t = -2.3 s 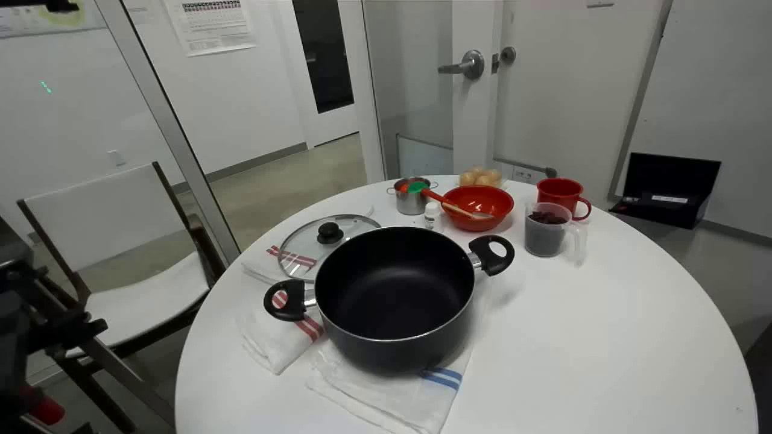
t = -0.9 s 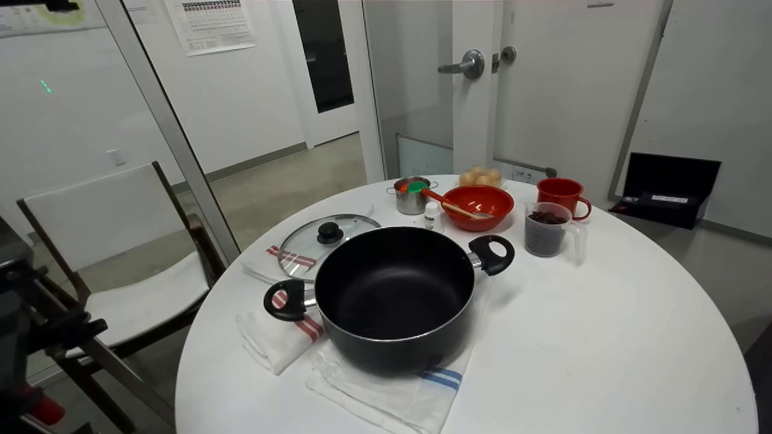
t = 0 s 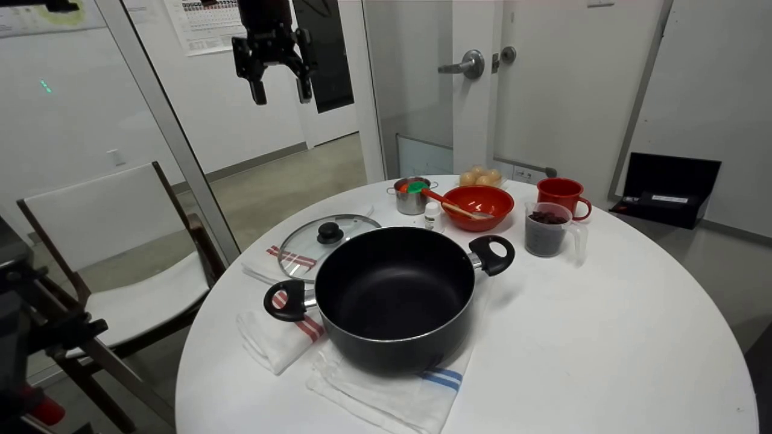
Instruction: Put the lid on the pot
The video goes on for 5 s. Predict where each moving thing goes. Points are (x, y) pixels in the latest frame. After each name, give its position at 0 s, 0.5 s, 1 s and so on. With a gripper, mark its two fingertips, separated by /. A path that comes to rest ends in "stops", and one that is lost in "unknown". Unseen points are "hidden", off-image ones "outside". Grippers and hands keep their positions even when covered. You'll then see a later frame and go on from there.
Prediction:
glass lid with black knob: (330, 246) (330, 246) (330, 246) (330, 246) (330, 246) (330, 246) (333, 246) (333, 234) (331, 218) (330, 203) (335, 200)
gripper: (306, 103)/(266, 105) (336, 146)/(298, 146) (346, 178)/(309, 176) (347, 212)/(312, 208) (349, 229)/(314, 224) (350, 235)/(316, 231) (342, 236)/(323, 233) (343, 232)/(324, 230) (343, 211)/(324, 209) (336, 190)/(316, 189) (335, 172)/(315, 171)

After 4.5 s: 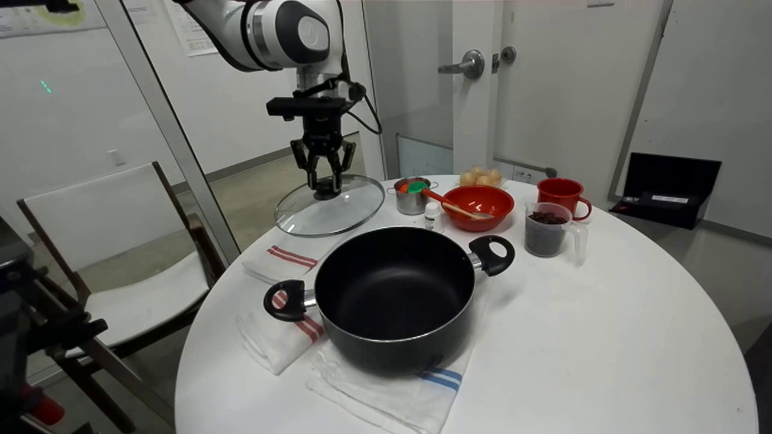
glass lid with black knob: (329, 204) (335, 200) (340, 197) (349, 204) (358, 219) (368, 234) (376, 243) (384, 251) (390, 259) (391, 265) (392, 272)
gripper: (336, 192)/(316, 190) (335, 172)/(315, 171) (343, 175)/(323, 171) (358, 192)/(338, 183) (369, 207)/(351, 195) (375, 223)/(357, 208) (380, 235)/(364, 217) (389, 242)/(374, 223) (394, 249)/(380, 229) (393, 253)/(380, 233) (396, 261)/(383, 241)

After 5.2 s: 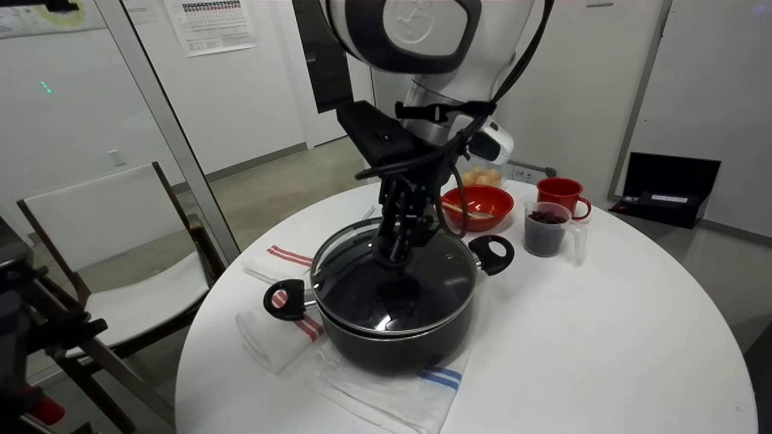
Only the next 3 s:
gripper: (396, 262)/(384, 242) (396, 263)/(384, 242) (397, 264)/(385, 244) (397, 265)/(385, 243) (416, 259)/(393, 223) (418, 255)/(395, 220) (415, 247)/(391, 212)

